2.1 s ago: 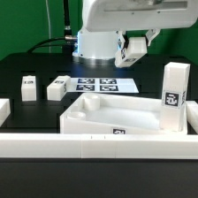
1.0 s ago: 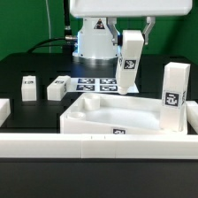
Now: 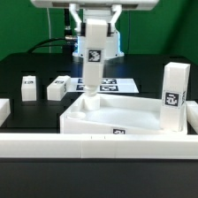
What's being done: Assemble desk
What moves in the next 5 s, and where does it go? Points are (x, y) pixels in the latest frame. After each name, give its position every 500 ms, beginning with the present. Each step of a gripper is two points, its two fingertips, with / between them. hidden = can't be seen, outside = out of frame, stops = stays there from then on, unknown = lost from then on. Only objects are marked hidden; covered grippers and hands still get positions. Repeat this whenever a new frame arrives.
white desk leg: (94, 57) (87, 64) (81, 76) (81, 79) (82, 81) (81, 84) (80, 86) stops
white desk leg: (174, 98) (174, 98) (174, 98) (174, 98) (174, 98) (173, 97) (172, 96) (171, 93) stops
gripper: (81, 36)/(100, 37) (78, 43)/(96, 44) (71, 56)/(89, 57) (72, 56)/(90, 57) (72, 58)/(91, 59) (73, 61)/(90, 62) (72, 65)/(90, 67) (64, 64)/(97, 68) (60, 59)/(100, 63) (59, 52)/(101, 54) (64, 59)/(105, 57)

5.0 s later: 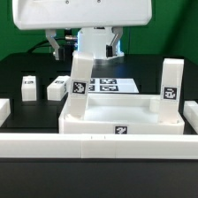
white desk leg: (80, 87) (80, 87) (78, 87) (77, 87) (77, 87) (78, 88) (83, 88) (89, 89) (92, 89) stops
white desk top: (121, 115) (121, 115) (122, 115) (122, 115) (125, 116) (128, 116) (132, 117) (136, 117) (138, 118) stops
white desk leg: (171, 92) (171, 92) (171, 92) (171, 92) (175, 93) (178, 94) (183, 94) (188, 94) (190, 94) stops
gripper: (64, 59)/(105, 57) (60, 62)/(101, 58) (55, 61)/(97, 60) (66, 65)/(84, 64) (66, 65)/(85, 64) (67, 65)/(84, 65) (72, 65)/(86, 67) (83, 65)/(91, 68) (92, 65)/(95, 68) (87, 64)/(105, 69) (80, 65)/(112, 68)

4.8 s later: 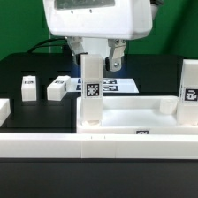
gripper: (83, 65)/(110, 69) (75, 67)/(114, 69) (70, 71)/(112, 69) (82, 71)/(100, 70) (81, 71)/(99, 70) (83, 71)/(98, 72) (88, 70)/(96, 73) (82, 69)/(104, 74) (75, 70)/(113, 71) (72, 72)/(113, 69) (67, 76)/(107, 72)

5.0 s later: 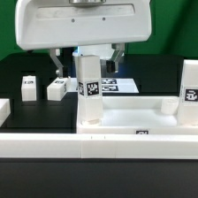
gripper: (67, 76)/(107, 72) (78, 75)/(96, 73) (78, 75)/(96, 74) (80, 75)/(96, 76) (84, 74)/(93, 77) (86, 74)/(93, 78) (79, 74)/(109, 78) (74, 76)/(112, 76) (70, 76)/(111, 73) (78, 76)/(103, 73) (81, 75)/(99, 74)

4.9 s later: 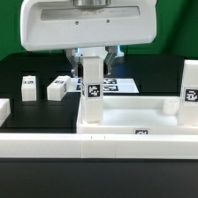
gripper: (82, 75)/(99, 74) (81, 75)/(99, 75) (86, 74)/(99, 76) (89, 74)/(97, 77) (81, 73)/(107, 79) (77, 74)/(113, 77) (71, 77)/(111, 75) (77, 78)/(101, 75) (81, 77)/(98, 75) (81, 77)/(99, 77) (85, 75)/(100, 77)

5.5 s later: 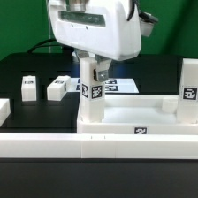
gripper: (89, 75)/(98, 79) (85, 74)/(103, 81) (76, 75)/(110, 79) (71, 77)/(111, 77) (69, 79)/(107, 75) (80, 78)/(97, 76) (80, 78)/(98, 77) (83, 77)/(99, 78) (87, 76)/(100, 79) (82, 75)/(106, 81) (74, 78)/(112, 80)

